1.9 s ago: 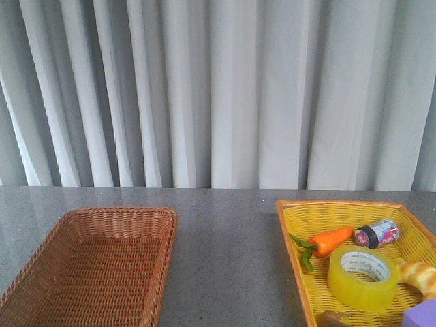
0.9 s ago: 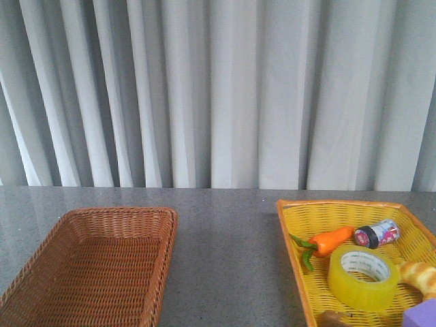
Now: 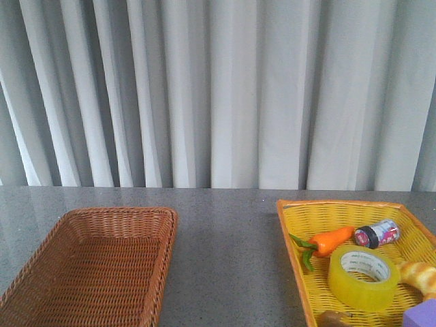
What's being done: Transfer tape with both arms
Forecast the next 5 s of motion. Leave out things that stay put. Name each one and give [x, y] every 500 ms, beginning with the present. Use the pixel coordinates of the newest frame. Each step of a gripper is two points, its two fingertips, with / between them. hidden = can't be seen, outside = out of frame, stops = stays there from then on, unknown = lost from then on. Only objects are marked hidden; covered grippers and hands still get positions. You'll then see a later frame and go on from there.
yellow tape roll: [363, 278] [363, 278] [363, 278] [363, 278] [363, 278] [363, 278] [363, 278] [363, 278] [366, 279] [353, 254] [272, 253]
robot's left gripper: outside outside outside outside [53, 318]/outside [73, 326]/outside stops
robot's right gripper: outside outside outside outside [413, 297]/outside [345, 273]/[372, 262] [330, 282]/[352, 274] [334, 284]/[344, 280] [337, 286]/[347, 282] [339, 257]/[349, 252] [246, 267]/[254, 259]

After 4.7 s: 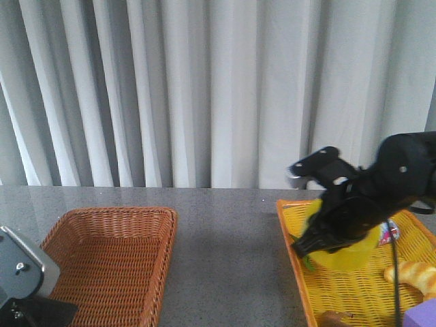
yellow tape roll: [343, 234] [259, 268] [234, 290] [227, 292] [227, 292] [227, 292] [227, 292] [227, 292] [227, 292] [227, 291] [211, 265]
robot's left gripper: [73, 326]/outside [73, 326]/outside [73, 326]/outside [73, 326]/outside [73, 326]/outside [74, 325]/outside [88, 289]/[118, 320] [179, 263]/[201, 292] [227, 279]/[245, 306] [237, 301]/outside [242, 309]/[250, 320]
robot's right gripper: [311, 244]/[320, 238] [222, 290]/[231, 280] [211, 304]/[218, 294] [205, 298]/[221, 279] [282, 263]/[304, 249] outside outside stops

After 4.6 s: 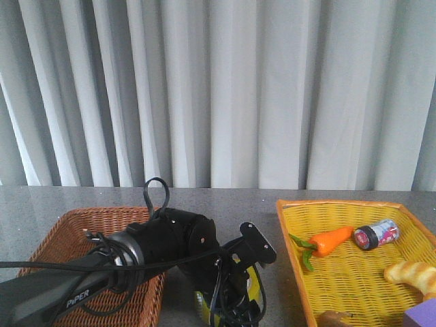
yellow tape roll: [228, 290] [208, 260] [188, 229] [143, 218] [88, 241] [96, 275] stops
robot's left gripper: [238, 304]/outside [243, 309]/[250, 321] [238, 274]/[246, 285] [148, 219]/[157, 226] [110, 253]/[119, 258] [118, 276]/[129, 281] [105, 240]/[129, 252] [65, 214]/[96, 224] outside outside outside

